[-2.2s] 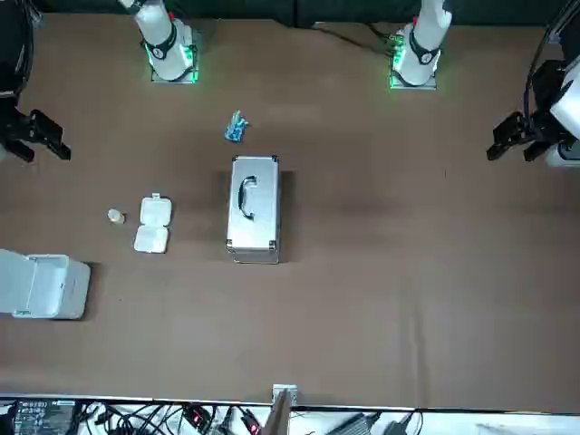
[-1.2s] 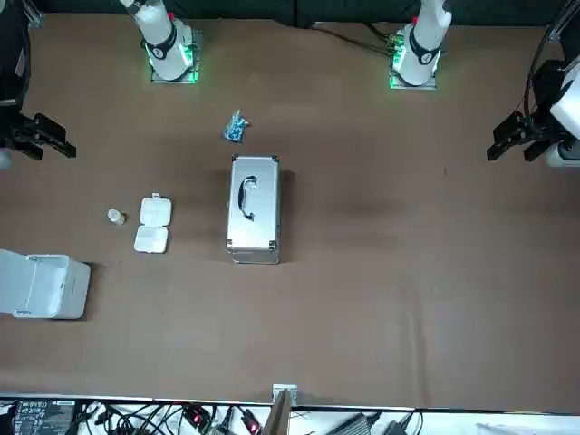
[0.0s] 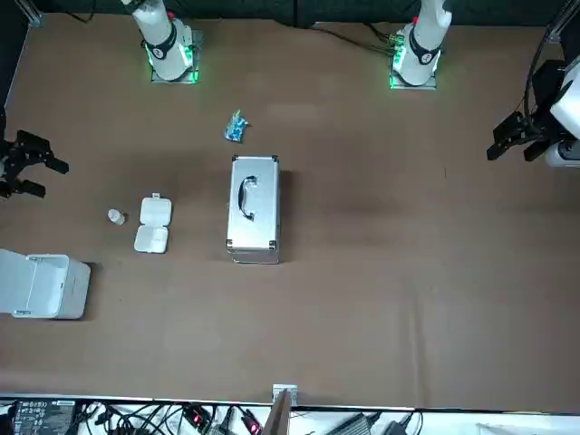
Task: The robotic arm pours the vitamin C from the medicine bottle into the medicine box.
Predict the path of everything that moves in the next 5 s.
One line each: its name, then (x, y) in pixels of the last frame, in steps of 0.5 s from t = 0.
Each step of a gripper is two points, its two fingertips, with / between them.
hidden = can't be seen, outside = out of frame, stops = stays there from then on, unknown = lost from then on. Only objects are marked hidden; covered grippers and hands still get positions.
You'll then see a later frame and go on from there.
left gripper: (66, 169)/(43, 193) (77, 180)/(57, 205) (89, 190)/(71, 218) (101, 199)/(85, 227) (113, 204)/(98, 229) (120, 204)/(107, 228) (124, 205)/(111, 230) (127, 205)/(115, 231) (125, 205)/(112, 230) (127, 206)/(115, 230) (129, 208)/(118, 230)

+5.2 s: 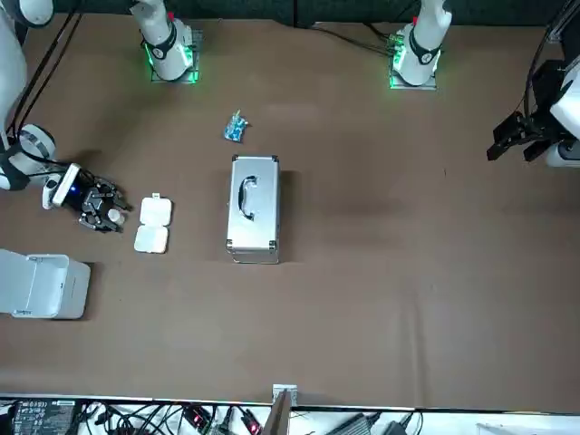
small white medicine bottle: (116, 217) (116, 217) (115, 219) (114, 221) (114, 221) (114, 221) (115, 219) (110, 220) (105, 222) (105, 226) (108, 232)
left gripper: (130, 208)/(119, 230) (128, 209)/(117, 231) (126, 214)/(116, 236) (125, 216)/(115, 237) (125, 216)/(116, 236) (124, 217)/(118, 233) (125, 216)/(119, 230) (120, 216)/(113, 231) (114, 217)/(106, 233) (114, 222)/(107, 238) (119, 229)/(111, 245)

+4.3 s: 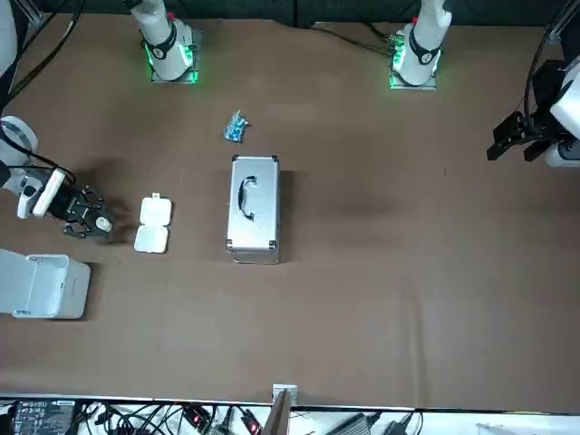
small white medicine bottle: (104, 224) (106, 231) (111, 235) (118, 233) (125, 236) (131, 235) (137, 235) (142, 233) (146, 232) (149, 231) (151, 231)
left gripper: (113, 219)/(106, 236) (117, 227)/(109, 243) (123, 231)/(115, 248) (130, 228)/(122, 245) (135, 231)/(128, 247) (140, 230)/(133, 246) (145, 229)/(139, 245) (148, 226)/(143, 243) (151, 225)/(145, 241) stops

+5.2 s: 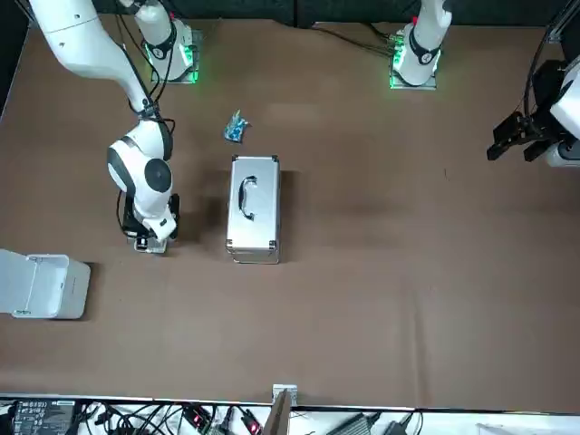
small white medicine bottle: (151, 231) (153, 230) (155, 230) (155, 232) (151, 234) (143, 234) (130, 228) (118, 219) (108, 214) (104, 208) (111, 200)
left gripper: (153, 223)/(149, 239) (154, 222)/(150, 238) (155, 222)/(150, 238) (155, 224)/(150, 240) (154, 226)/(150, 242) (150, 227)/(144, 243) (140, 223)/(133, 239) (128, 214)/(121, 231) (121, 209)/(113, 227) (116, 203)/(109, 220) (121, 196)/(113, 213)

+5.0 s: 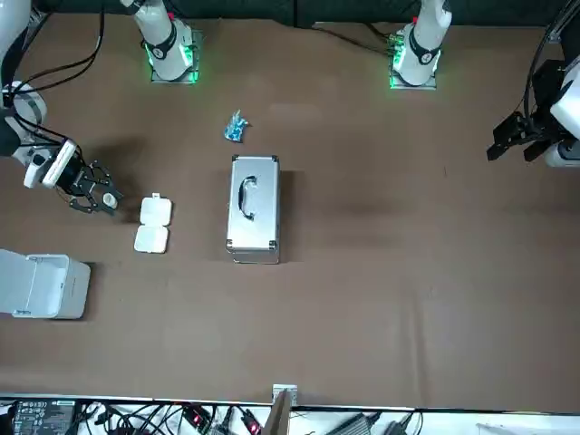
small white medicine bottle: (111, 200) (110, 210) (113, 214) (116, 217) (120, 219) stops
left gripper: (121, 196)/(113, 213) (120, 207)/(110, 222) (122, 210)/(111, 226) (125, 211)/(114, 230) (127, 213)/(116, 233) (126, 209)/(111, 233) (114, 202)/(98, 228) (99, 191)/(85, 217) (96, 191)/(81, 216) (94, 194)/(75, 215) (92, 194)/(67, 209)

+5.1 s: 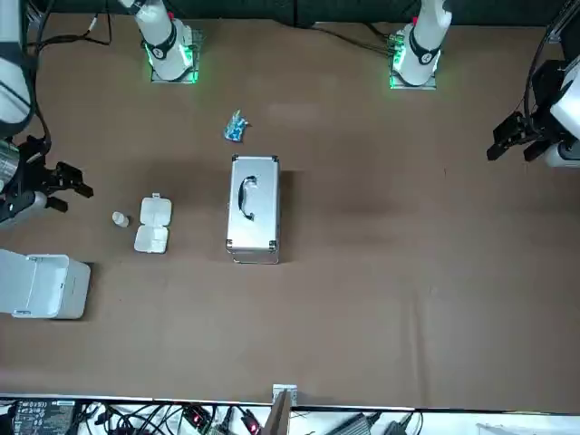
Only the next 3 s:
left gripper: (92, 193)/(66, 208) (92, 183)/(63, 192) (79, 165)/(46, 170) (78, 158)/(45, 162) (76, 152)/(42, 155) (65, 151)/(29, 153) (63, 152)/(26, 154)

